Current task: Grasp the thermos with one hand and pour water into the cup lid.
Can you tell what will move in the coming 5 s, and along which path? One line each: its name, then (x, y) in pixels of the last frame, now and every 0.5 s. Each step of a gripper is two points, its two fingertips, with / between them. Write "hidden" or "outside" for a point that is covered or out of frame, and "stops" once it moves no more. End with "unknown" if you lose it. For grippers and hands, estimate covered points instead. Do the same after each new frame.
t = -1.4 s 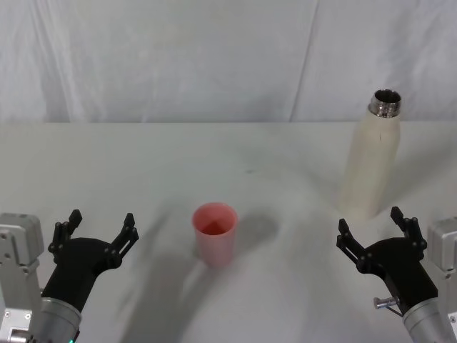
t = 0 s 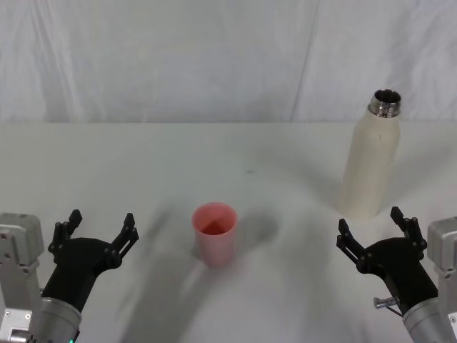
robot's right gripper: (342, 218)/(391, 208) (342, 218)/(391, 208) (342, 218)/(391, 208) (342, 218)/(391, 208) (340, 215)/(388, 204) (344, 204)/(391, 193) (351, 188)/(395, 178) (350, 182)/(393, 175) (352, 175)/(394, 169) (351, 170)/(392, 165) (343, 169)/(383, 164)

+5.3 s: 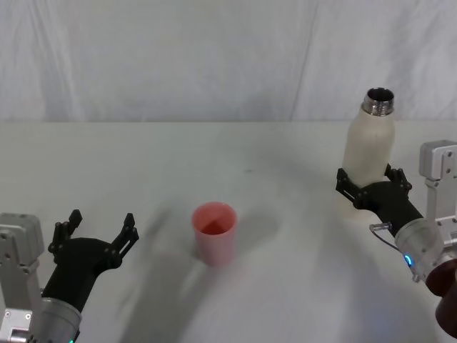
cream thermos with steel neck: (367, 156) (367, 156) (367, 156) (366, 156) (373, 146) (381, 133) (366, 136) (335, 148) (300, 164) (285, 169) (285, 171)
robot's right gripper: (339, 168)/(379, 163) (340, 169)/(379, 163) (340, 169)/(379, 163) (340, 168)/(379, 163) (344, 161)/(383, 155) (359, 146)/(402, 133) (348, 153)/(391, 128) (319, 168)/(359, 137) (291, 185)/(324, 147) (286, 187)/(312, 148) (287, 189)/(309, 150)

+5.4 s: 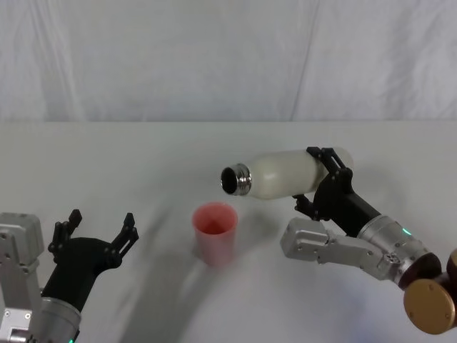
cream thermos with steel neck: (286, 173) (282, 178) (278, 177) (276, 173) (274, 173) (274, 173) (277, 172) (280, 172) stops
robot's right gripper: (290, 187)/(308, 148) (286, 189)/(301, 152) (283, 186)/(296, 149) (282, 181)/(293, 144) (280, 183)/(290, 146) (280, 182)/(290, 146) (283, 181)/(293, 144) (286, 180)/(296, 144) stops

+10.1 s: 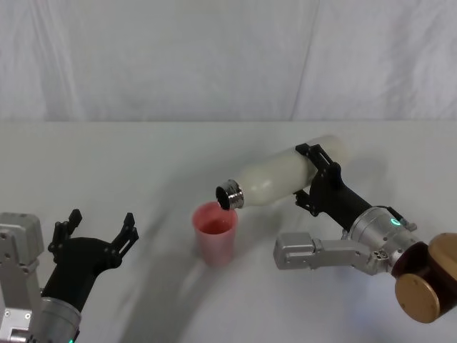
cream thermos with steel neck: (283, 174) (281, 164) (333, 138) (390, 139) (395, 148) (383, 151) (368, 154) (362, 156) stops
robot's right gripper: (288, 183)/(297, 146) (283, 178)/(303, 140) (318, 160)/(357, 133) (369, 158)/(412, 148) (368, 163)/(409, 159) (350, 165)/(389, 159) (340, 167)/(379, 161) (336, 170)/(374, 163) stops

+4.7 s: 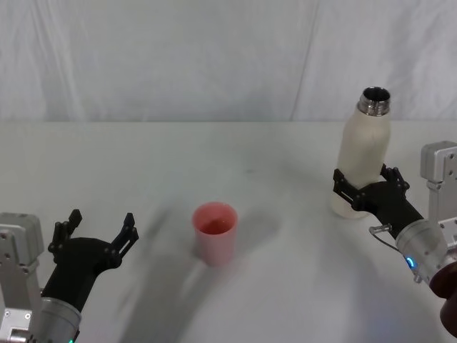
robot's right gripper: (336, 168)/(375, 161) (336, 171)/(374, 164) (336, 171)/(375, 163) (335, 171)/(375, 163) (335, 171)/(375, 164) (342, 183)/(382, 175) (350, 198)/(390, 189) (366, 195)/(409, 186) (364, 198)/(408, 189) (352, 209)/(395, 197) (332, 212)/(374, 199)

